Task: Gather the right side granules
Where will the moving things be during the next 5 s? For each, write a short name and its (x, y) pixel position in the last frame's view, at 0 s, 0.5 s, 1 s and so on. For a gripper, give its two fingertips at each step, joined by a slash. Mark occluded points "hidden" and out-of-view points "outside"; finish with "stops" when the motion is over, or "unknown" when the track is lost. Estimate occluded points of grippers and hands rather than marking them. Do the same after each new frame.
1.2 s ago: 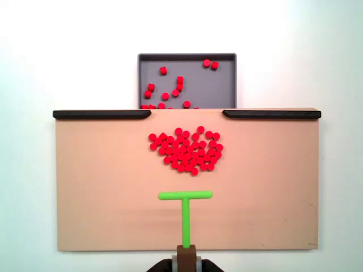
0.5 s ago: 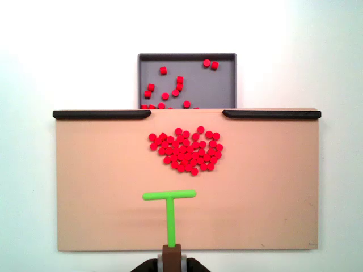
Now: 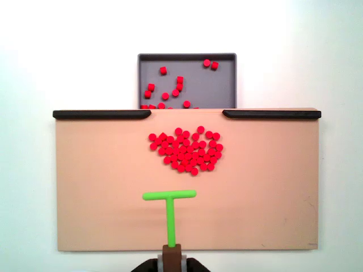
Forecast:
green T-shaped pusher with brown handle: (171, 229) (174, 226) (176, 223) (196, 220) (230, 213) (264, 202) (263, 190) (263, 178) (260, 170) (254, 166) (248, 162)
black robot gripper: (157, 260)/(187, 258) (161, 256)/(191, 254) (165, 252)/(194, 250) (198, 250)/(222, 237) (245, 239)/(260, 218) (285, 222)/(294, 197) (284, 210)/(293, 185) (283, 197)/(291, 173) (279, 189)/(288, 165) (273, 184)/(282, 160) (267, 179)/(275, 156)

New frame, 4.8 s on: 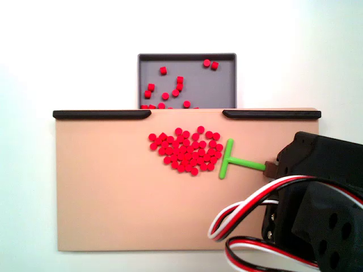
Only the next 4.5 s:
green T-shaped pusher with brown handle: (250, 164) (244, 159) (242, 156) (235, 154) (232, 154) (262, 158) (236, 170) (184, 209) (188, 210) (188, 209)
black robot gripper: (269, 181)/(278, 158) (264, 175)/(271, 152) (261, 172)/(269, 148) (254, 170)/(260, 146) (251, 169)/(257, 146) (276, 183)/(291, 164) (224, 196)/(253, 195) (169, 233)/(198, 234) (172, 233)/(201, 235) (174, 233)/(203, 233)

